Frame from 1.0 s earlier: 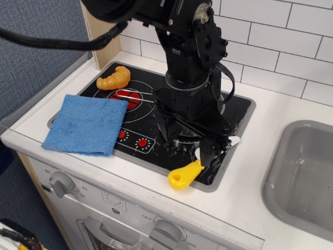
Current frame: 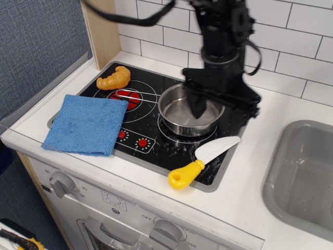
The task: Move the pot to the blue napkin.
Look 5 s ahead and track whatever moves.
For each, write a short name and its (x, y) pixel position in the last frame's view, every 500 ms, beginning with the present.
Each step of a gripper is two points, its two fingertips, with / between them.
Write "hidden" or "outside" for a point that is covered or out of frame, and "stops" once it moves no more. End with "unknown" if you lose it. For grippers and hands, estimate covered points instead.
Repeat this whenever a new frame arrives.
small steel pot with wire handle: (189, 110) (189, 110) (190, 109) (189, 107) (183, 98) (114, 96) (83, 109) (80, 119) (79, 126) stops
black robot gripper: (197, 117)/(235, 133) (198, 115)/(233, 128) (205, 119)/(229, 130) (210, 116)/(225, 124) (209, 107)/(219, 114) (142, 107)/(151, 114) (108, 123)/(117, 130) (99, 133)/(112, 140) (87, 137)/(112, 148) (72, 131)/(105, 142) (69, 129)/(104, 141)

